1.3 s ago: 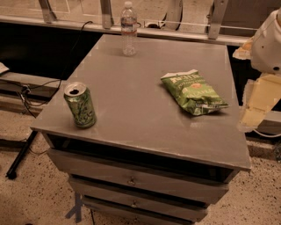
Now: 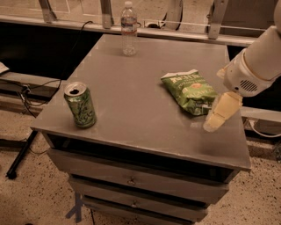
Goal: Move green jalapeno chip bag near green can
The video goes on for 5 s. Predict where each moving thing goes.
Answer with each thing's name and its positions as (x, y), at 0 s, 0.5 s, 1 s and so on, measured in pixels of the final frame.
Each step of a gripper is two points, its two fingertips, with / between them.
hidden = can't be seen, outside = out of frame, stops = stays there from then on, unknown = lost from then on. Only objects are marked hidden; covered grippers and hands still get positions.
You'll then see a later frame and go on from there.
green jalapeno chip bag: (192, 92) (192, 92) (190, 91) (184, 90) (178, 90) (166, 91) (142, 96) (129, 95) (121, 97) (120, 97) (120, 100)
robot gripper: (208, 128)/(218, 73) (193, 122)/(208, 78) (183, 109)/(195, 82) (179, 103)/(190, 82) (176, 97)/(184, 81) (166, 95)/(173, 82) (143, 101)/(151, 86) (130, 100)/(137, 85) (122, 101)/(130, 86) (120, 103)/(131, 83) (118, 114)/(137, 74)

